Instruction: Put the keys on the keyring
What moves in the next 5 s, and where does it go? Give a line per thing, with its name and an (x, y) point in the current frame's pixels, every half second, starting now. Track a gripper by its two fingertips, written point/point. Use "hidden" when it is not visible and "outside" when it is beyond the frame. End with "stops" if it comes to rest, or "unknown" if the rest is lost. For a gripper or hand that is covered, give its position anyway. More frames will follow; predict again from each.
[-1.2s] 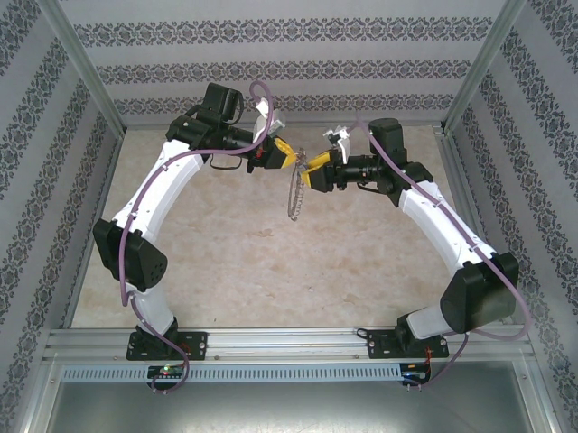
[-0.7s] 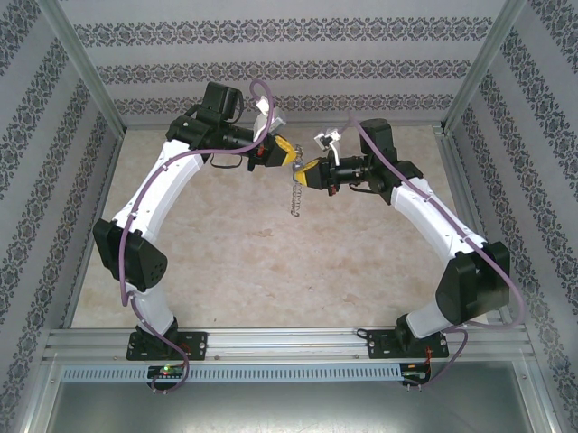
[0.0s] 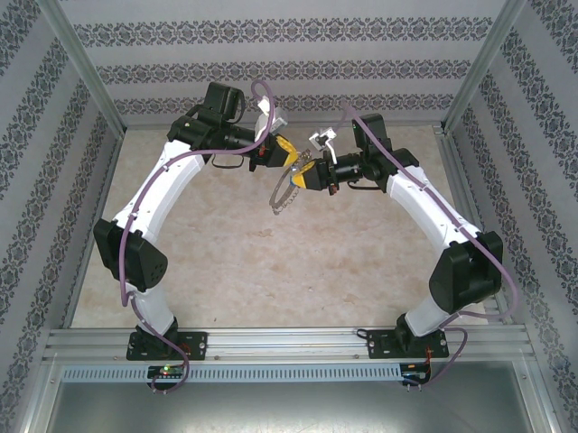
oval metal plate with keyrings: (290, 182) (290, 184) (293, 185) (305, 178) (302, 180) (308, 182) (309, 182) (306, 181) (305, 187) (316, 176) (297, 187)
key with blue tag: (294, 177) (301, 173) (306, 170) (308, 167) (311, 162) (313, 163) (314, 163) (317, 161) (321, 161) (323, 158) (304, 165)
robot's left gripper: (296, 156)/(296, 156) (297, 156)/(297, 156) (298, 157)/(298, 157) (299, 156)/(299, 156) (299, 154)/(299, 155) (299, 157)/(299, 157) (299, 156)/(299, 157) (292, 154)/(294, 165) (284, 144)/(288, 161) (272, 139)/(280, 156) (257, 126)/(271, 140)
robot's right gripper: (293, 181)/(293, 181) (300, 178)/(301, 178) (307, 175)/(307, 175) (308, 172)/(308, 172) (311, 166)/(312, 165) (316, 167)/(316, 166) (316, 168)/(316, 168) (318, 166)/(318, 166) (321, 165)/(321, 164) (326, 160)/(326, 160) (308, 170)/(308, 170)

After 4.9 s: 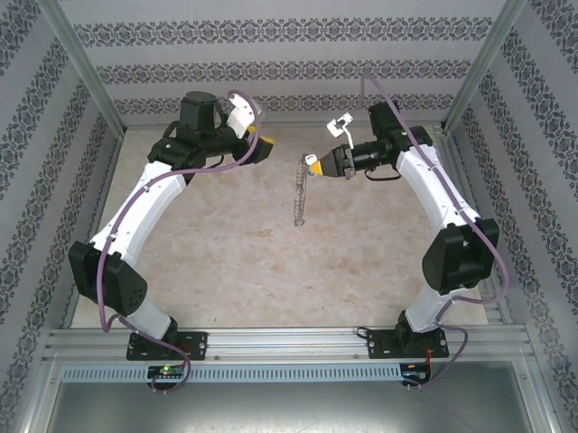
oval metal plate with keyrings: (301, 189) (282, 179) (276, 193) (269, 208) (272, 216) (278, 216) stops
key with blue tag: (311, 166) (278, 161) (285, 181) (292, 200) (304, 213) (314, 218) (312, 224) stops
robot's left gripper: (260, 128)/(273, 143) (247, 120)/(263, 134) (242, 117)/(259, 130) (243, 116)/(259, 129) (243, 116)/(260, 129) (244, 117)/(260, 130) (244, 115)/(260, 128) (229, 113)/(259, 131) (187, 158)/(222, 166) (165, 206)/(198, 207) (168, 205)/(199, 205)
robot's right gripper: (312, 169)/(312, 169) (280, 164)/(280, 164) (263, 184)/(263, 184) (286, 204)/(287, 204) (304, 213)/(305, 213) (315, 219)/(315, 219) (315, 225)/(322, 223) (323, 196)/(339, 193) (360, 185)/(390, 184) (374, 198)/(404, 199) (372, 199)/(402, 199)

